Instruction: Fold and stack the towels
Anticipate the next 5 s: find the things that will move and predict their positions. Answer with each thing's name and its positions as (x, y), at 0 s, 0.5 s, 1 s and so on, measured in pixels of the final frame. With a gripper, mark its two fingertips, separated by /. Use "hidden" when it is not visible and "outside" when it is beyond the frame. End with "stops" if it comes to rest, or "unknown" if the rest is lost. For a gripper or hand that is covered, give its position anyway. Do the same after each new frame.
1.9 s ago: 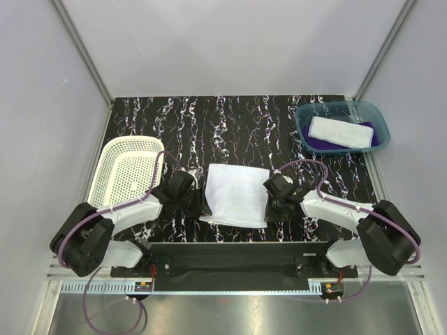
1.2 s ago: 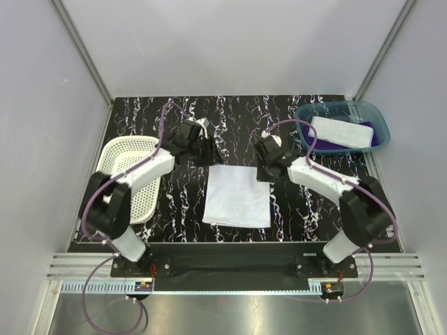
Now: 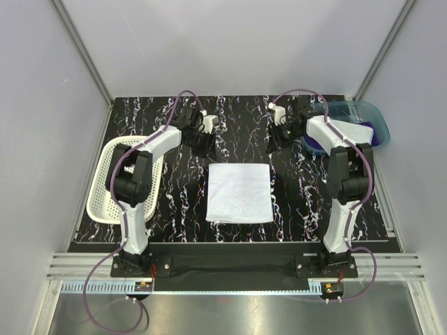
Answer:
white towel: (240, 193) (239, 193) (237, 190) (236, 190) (236, 190) (236, 190) (236, 190) (241, 185) (244, 176) (242, 176) (243, 180)
robot's left gripper: (212, 159)/(217, 160) (214, 169)/(216, 170) (206, 157)/(214, 159) (202, 158)/(208, 161) (204, 159)/(209, 162) (207, 160)/(210, 161) (211, 162)/(211, 162) (211, 158)/(211, 158) (212, 147)/(212, 147) (209, 151)/(209, 151) (212, 161)/(212, 161)
robot's right gripper: (267, 153)/(269, 152) (265, 161)/(266, 161) (265, 158)/(270, 156) (262, 160)/(267, 158) (262, 161)/(265, 159) (262, 162)/(265, 160) (264, 164)/(264, 164) (268, 156)/(268, 156) (272, 146)/(272, 146) (271, 148)/(271, 148) (274, 154)/(274, 154)

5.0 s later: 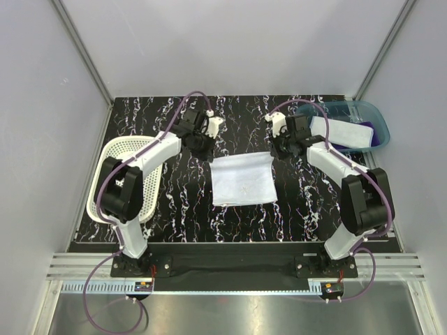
white towel: (243, 179) (244, 184) (244, 187) (244, 189) stops
robot's left gripper: (212, 160)/(212, 160) (212, 169)/(212, 169) (213, 182)/(213, 182) (208, 197)/(212, 199) (215, 194)/(220, 196) (208, 198)/(214, 199) (216, 200)/(222, 201) (213, 201)/(220, 202) (208, 192)/(216, 193) (215, 186)/(222, 186) (210, 166)/(220, 166)
robot's right gripper: (273, 154)/(273, 154) (274, 164)/(274, 164) (276, 178)/(276, 178) (275, 189)/(279, 188) (267, 184)/(271, 185) (270, 192)/(272, 192) (247, 193)/(248, 193) (253, 195)/(255, 195) (265, 198)/(268, 198) (271, 198)/(273, 199) (267, 182)/(278, 183)

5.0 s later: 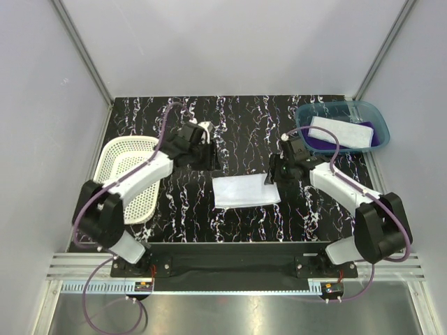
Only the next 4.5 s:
white towel: (246, 191) (246, 191) (246, 191) (247, 186) (262, 150) (292, 131) (317, 125) (335, 124) (337, 130) (337, 130)
robot's left gripper: (210, 168)/(219, 168) (191, 166)/(203, 169) (188, 166)/(200, 169) (186, 166)/(198, 169) (185, 166)/(197, 169) (186, 168)/(198, 170) (186, 169)/(198, 172) (188, 170)/(200, 173) (188, 168)/(200, 171) (172, 135)/(196, 143)
robot's right gripper: (266, 183)/(277, 185) (269, 187)/(278, 187) (271, 190)/(272, 190) (272, 184)/(272, 184) (280, 142)/(280, 142) (310, 124)/(310, 124) (343, 122)/(343, 122) (359, 121)/(364, 124) (351, 115)/(368, 126) (281, 124)/(299, 129)

